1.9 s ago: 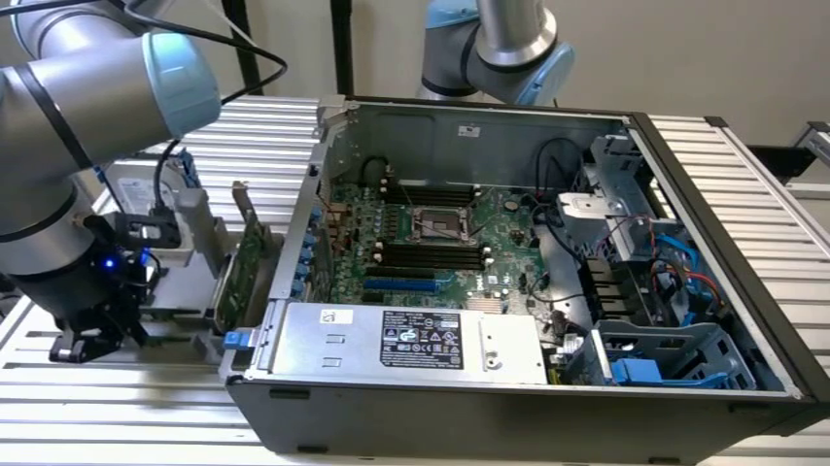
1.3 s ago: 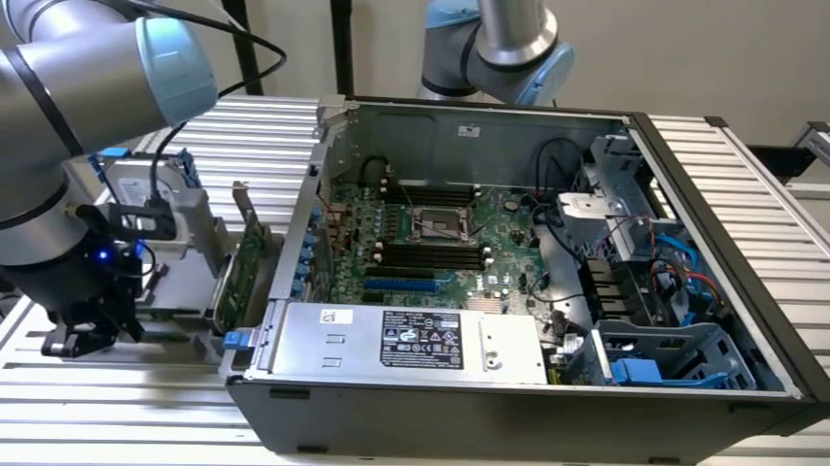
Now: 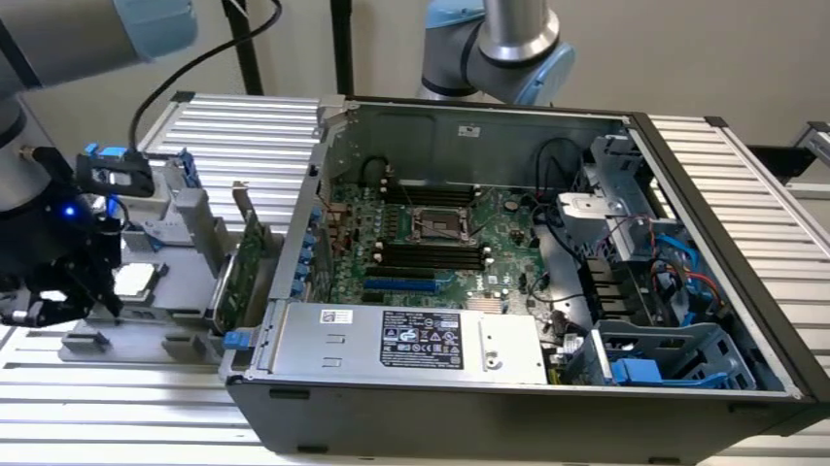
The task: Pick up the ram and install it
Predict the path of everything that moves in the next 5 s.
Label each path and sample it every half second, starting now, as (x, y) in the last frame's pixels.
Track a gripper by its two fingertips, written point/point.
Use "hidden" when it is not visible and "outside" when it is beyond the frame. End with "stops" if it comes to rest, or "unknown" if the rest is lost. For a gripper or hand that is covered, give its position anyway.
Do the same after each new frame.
green RAM stick: (102, 311) (94, 300) (90, 290) (89, 278) (102, 265) (115, 251) (128, 237) (142, 222) (162, 214) (187, 208) (215, 207)
gripper: (115, 314)/(115, 314) (106, 303)/(106, 303) (101, 294)/(101, 294) (100, 283)/(100, 283) (103, 270)/(103, 270) (112, 255)/(112, 255) (129, 241)/(129, 241) (148, 226)/(148, 226) (171, 216)/(171, 216) (198, 211)/(198, 211) (227, 211)/(227, 211)

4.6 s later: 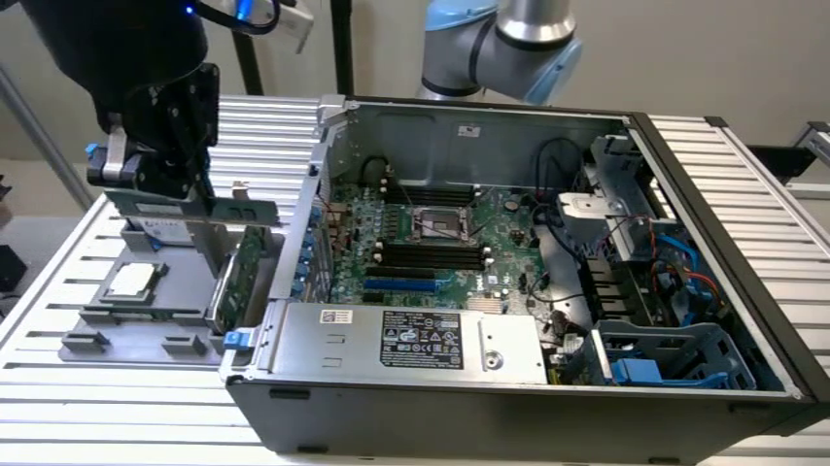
green RAM stick: (192, 207) (221, 207) (250, 206) (279, 206) (309, 206) (339, 207) (367, 208) (386, 206) (402, 203) (416, 199) (427, 194)
gripper: (204, 211)/(204, 211) (233, 211)/(233, 211) (262, 210)/(262, 210) (291, 210)/(291, 210) (320, 209)/(320, 209) (348, 211)/(348, 211) (375, 212)/(375, 212) (394, 209)/(394, 209) (410, 207)/(410, 207) (424, 204)/(424, 204) (434, 198)/(434, 198)

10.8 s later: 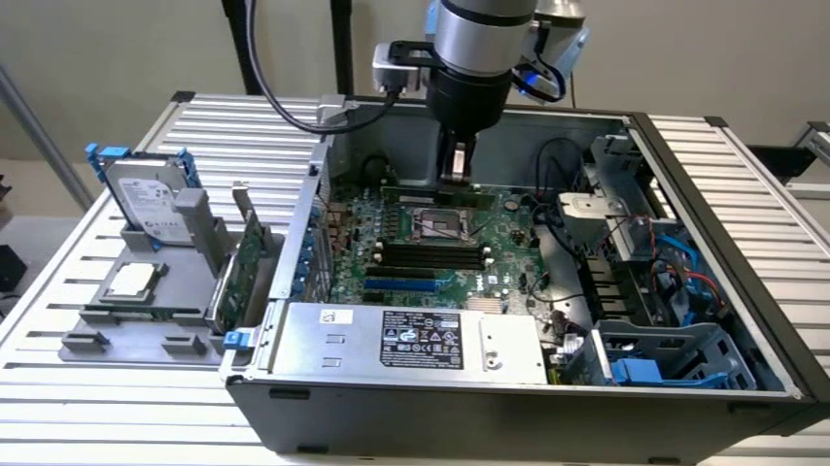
green RAM stick: (437, 199) (436, 206) (436, 213) (435, 221) (435, 229) (434, 235) (434, 240) (434, 245) stops
gripper: (443, 201)/(443, 201) (442, 208)/(442, 208) (441, 215)/(441, 215) (441, 223)/(441, 223) (441, 232)/(441, 232) (440, 237)/(440, 237) (439, 242)/(439, 242) (439, 247)/(439, 247) stops

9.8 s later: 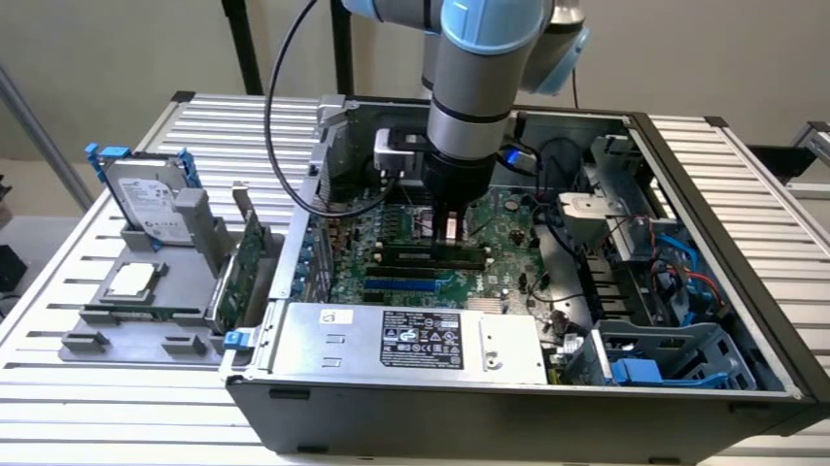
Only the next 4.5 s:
gripper: (440, 226)/(441, 276) (440, 221)/(442, 271) (441, 226)/(442, 254) (441, 243)/(441, 243) (441, 243)/(441, 243) (441, 243)/(441, 243) (441, 243)/(441, 243) (441, 244)/(441, 244) stops

